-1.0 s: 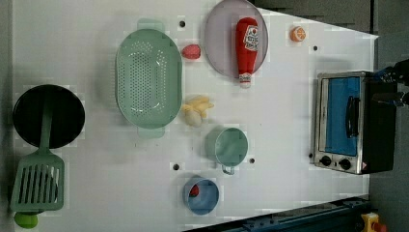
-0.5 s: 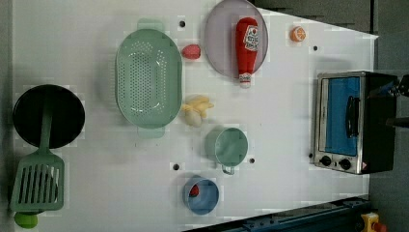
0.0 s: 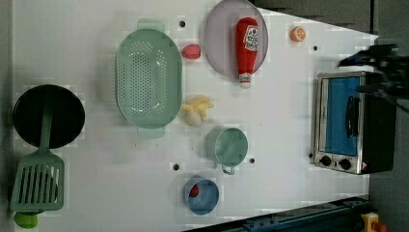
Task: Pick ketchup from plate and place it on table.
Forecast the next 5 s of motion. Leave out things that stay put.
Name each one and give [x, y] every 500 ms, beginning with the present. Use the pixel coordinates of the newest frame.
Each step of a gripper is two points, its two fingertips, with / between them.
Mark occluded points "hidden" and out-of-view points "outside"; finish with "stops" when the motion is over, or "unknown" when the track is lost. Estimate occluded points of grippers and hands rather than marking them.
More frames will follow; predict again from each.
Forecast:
red plush ketchup bottle: [246, 49] [246, 49] [246, 49] [246, 49] [246, 49] [245, 47] [249, 44] [290, 34] [333, 42] [336, 68] [305, 91]
black two-finger robot gripper: [338, 65]/[356, 90] [282, 71]/[304, 85] [263, 57]/[286, 66] [248, 49]/[271, 56] [236, 49]/[258, 55] [231, 51]/[248, 54] [234, 48]/[248, 50] [273, 34]/[286, 36] [313, 41]/[327, 42] [320, 67]/[335, 70] [296, 90]/[313, 95]

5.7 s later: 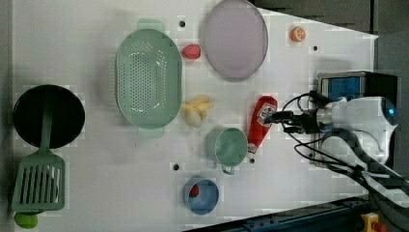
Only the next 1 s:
black two-finger robot gripper: [264, 121]/[284, 130] [326, 111]/[339, 126] [387, 101]/[395, 122]

